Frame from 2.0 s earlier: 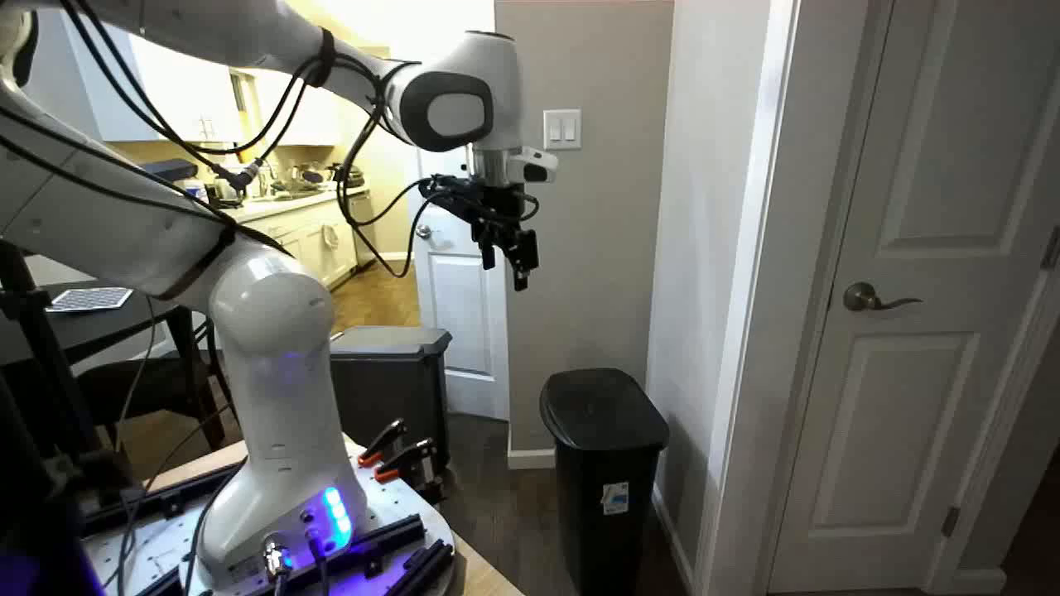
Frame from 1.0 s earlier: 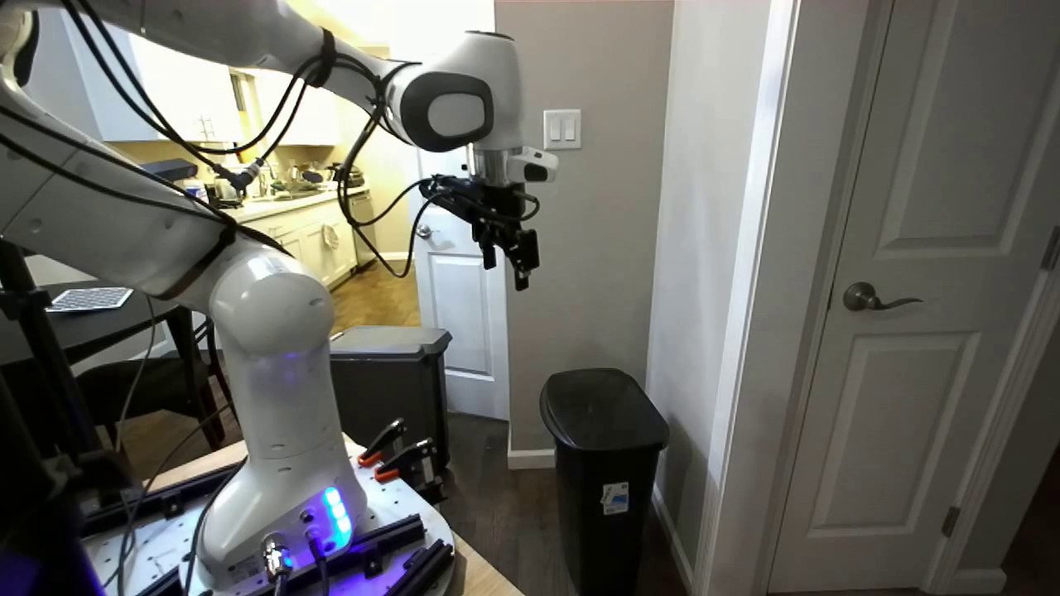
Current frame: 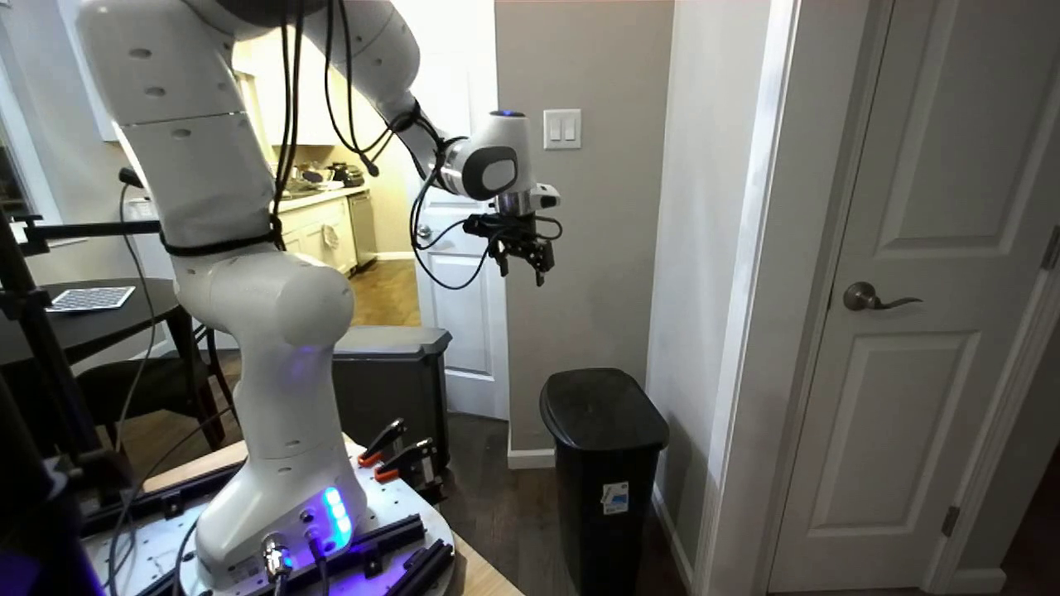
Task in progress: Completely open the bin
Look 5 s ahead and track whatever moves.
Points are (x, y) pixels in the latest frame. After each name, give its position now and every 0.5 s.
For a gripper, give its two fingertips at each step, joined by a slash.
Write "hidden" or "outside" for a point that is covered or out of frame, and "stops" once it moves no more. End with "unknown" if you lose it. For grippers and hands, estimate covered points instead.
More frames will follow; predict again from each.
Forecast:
gripper: (539, 285)/(506, 277) (519, 298)/(486, 289) (521, 306)/(489, 297) (521, 305)/(489, 296) (525, 303)/(493, 296) (547, 310)/(516, 308) (552, 328)/(522, 331) (560, 341)/(532, 349) (584, 344)/(560, 358) stops

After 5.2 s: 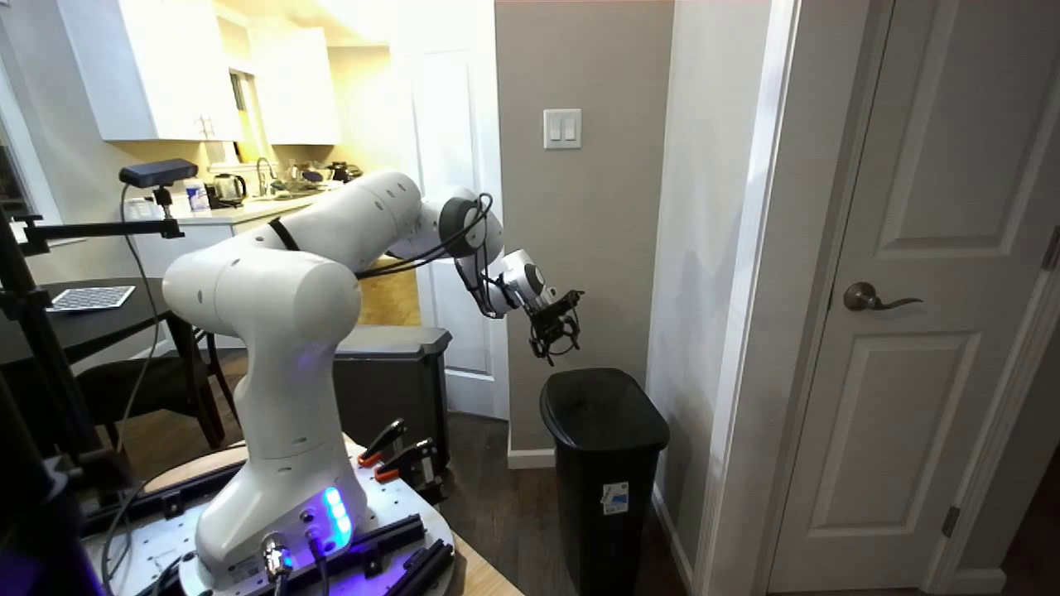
black bin lid: (603, 409) (603, 409) (603, 409) (603, 409) (604, 408) (606, 407) (607, 406) (608, 401) (608, 395) (611, 387) (617, 379)
gripper: (578, 350)/(554, 366) (557, 362)/(533, 378) (548, 376)/(524, 392) (555, 381)/(534, 401) (560, 382)/(540, 404) (559, 390)/(539, 413) (564, 381)/(546, 404) (564, 361)/(550, 386) (572, 350)/(559, 377) (587, 332)/(574, 360) (601, 318)/(586, 346)

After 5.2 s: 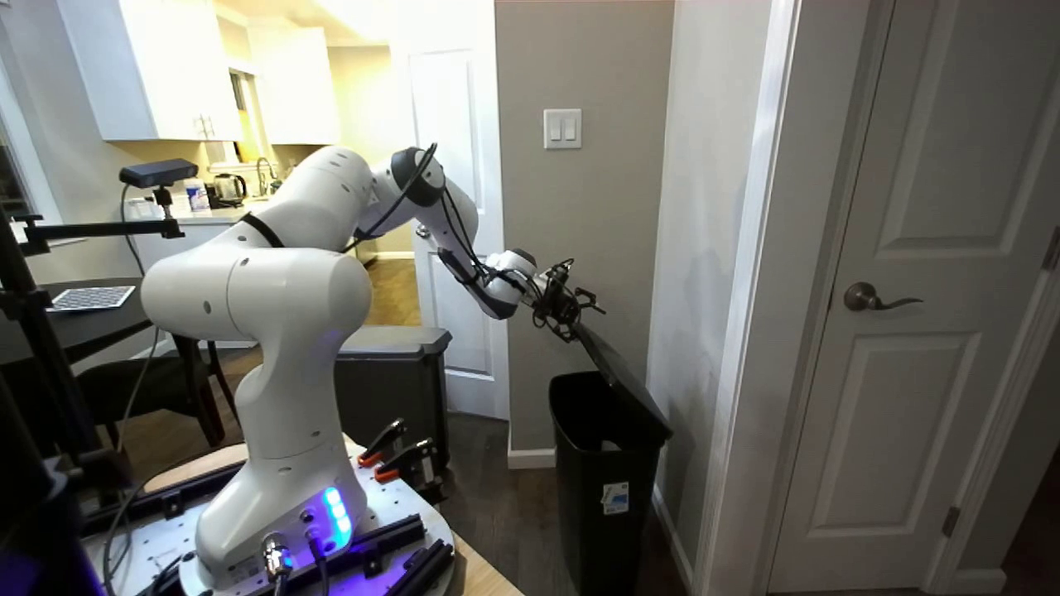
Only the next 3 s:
black bin lid: (619, 376) (626, 372) (632, 369) (648, 364) (661, 361) stops
gripper: (605, 314)/(589, 341) (615, 303)/(597, 328) (628, 298)/(608, 322) (645, 288)/(625, 313) (666, 275)/(645, 301) (665, 276)/(645, 301) (648, 272)/(627, 296)

